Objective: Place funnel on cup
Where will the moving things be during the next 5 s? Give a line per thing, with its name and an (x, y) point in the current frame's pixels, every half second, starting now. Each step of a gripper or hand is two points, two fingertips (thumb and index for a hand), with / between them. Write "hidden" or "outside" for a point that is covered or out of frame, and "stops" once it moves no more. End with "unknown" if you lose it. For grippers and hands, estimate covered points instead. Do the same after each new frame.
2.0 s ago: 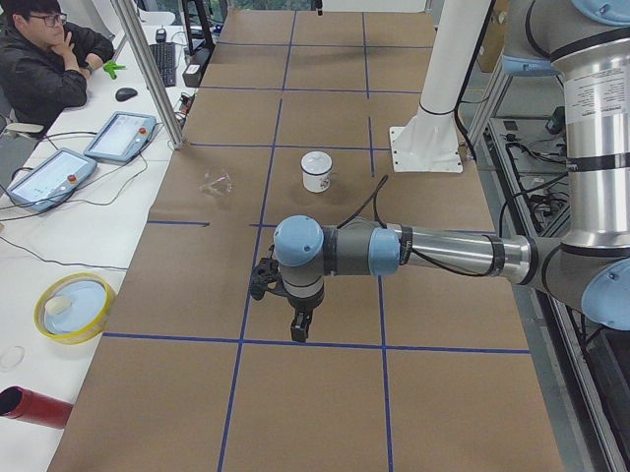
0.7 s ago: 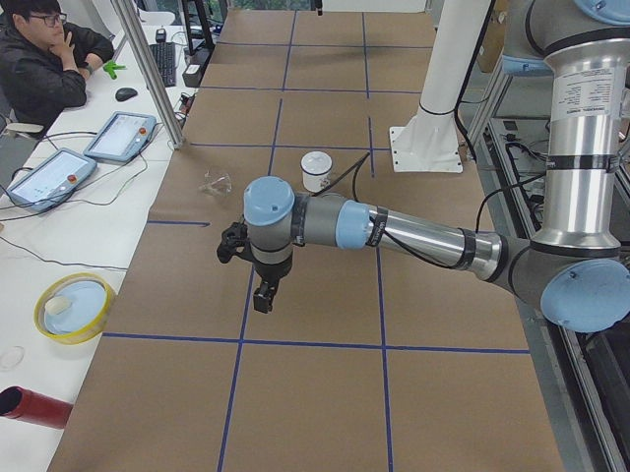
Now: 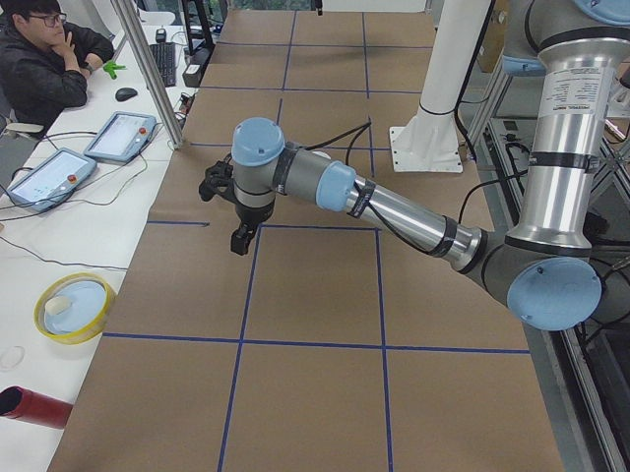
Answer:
white round lid: (316, 161) (316, 161) (316, 161) (316, 161) (316, 161) (318, 161) (321, 160) (324, 160) (333, 185) (338, 204) (339, 207)
human hand on the right: (87, 68)/(84, 75) (87, 68)/(84, 75) (112, 62)/(115, 65) (155, 52)/(166, 50) (159, 54)/(172, 51) (159, 54)/(172, 51) (159, 54)/(172, 51) (159, 54)/(172, 51) (158, 52)/(171, 49) (155, 50)/(166, 47) (151, 48)/(158, 44)
robot's left gripper: (244, 251)/(262, 222) (270, 199)/(277, 173) (296, 160)/(295, 138) (314, 158)/(309, 139) (319, 163)/(314, 146) (319, 161)/(316, 151) (319, 154)/(317, 147) (325, 151)/(324, 143) (338, 189)/(337, 181) (342, 206)/(341, 199) (341, 206)/(340, 199)

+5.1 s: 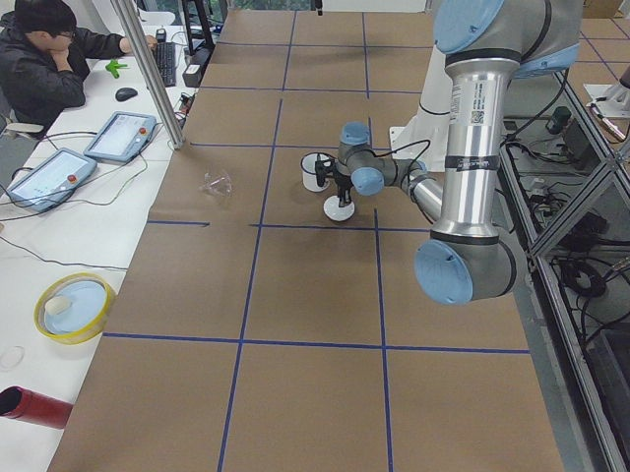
clear glass funnel: (217, 183) (217, 183) (217, 183) (217, 183) (217, 183) (217, 183) (216, 183) (215, 182) (215, 182) (226, 154) (248, 137)
human hand on the left: (59, 45)/(70, 38) (59, 45)/(70, 38) (57, 45)/(68, 39) (56, 46)/(66, 40) (54, 46)/(64, 41) (46, 41)/(56, 32) (46, 40)/(57, 31) (51, 42)/(62, 34) (55, 44)/(68, 38) (58, 48)/(71, 41) (60, 50)/(72, 43)
robot's left gripper: (341, 207)/(340, 199) (341, 209)/(339, 192) (313, 188)/(307, 166) (264, 172)/(249, 151) (231, 172)/(214, 153) (225, 180)/(207, 163) (216, 181)/(202, 168) (210, 181)/(200, 170) (205, 171)/(203, 169) (208, 140)/(207, 139) (243, 116)/(242, 115)

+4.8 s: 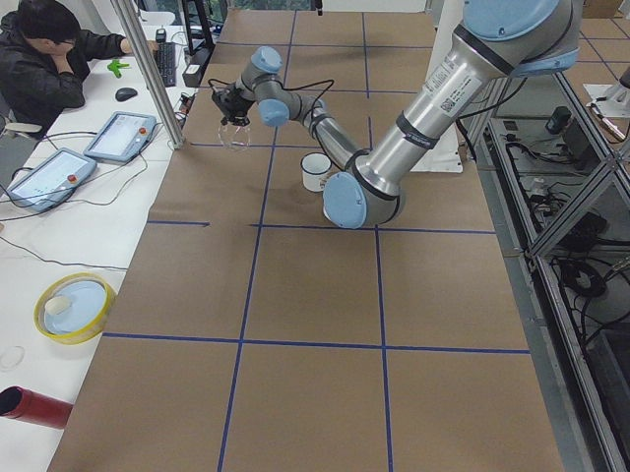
clear glass funnel: (234, 136) (266, 138) (297, 140) (315, 146) (316, 158) stops
human hand on the right: (152, 52)/(159, 48) (141, 56)/(148, 56) (131, 60)/(138, 63) (126, 61)/(133, 66) (126, 59)/(134, 64) stops
robot's left gripper: (225, 125)/(224, 124) (265, 110)/(265, 110) (301, 122)/(301, 121) (309, 145)/(308, 145) (311, 152)/(310, 151) (312, 154)/(312, 153) (315, 154)/(309, 146) (301, 158)/(298, 141) (267, 197)/(273, 175) (254, 270)/(269, 245) (270, 341)/(284, 307)

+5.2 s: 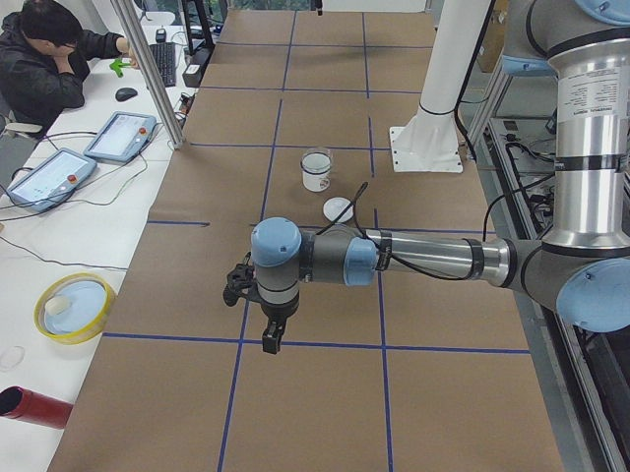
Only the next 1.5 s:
robot's left gripper: (276, 348)/(288, 313) (290, 356)/(299, 320) stops

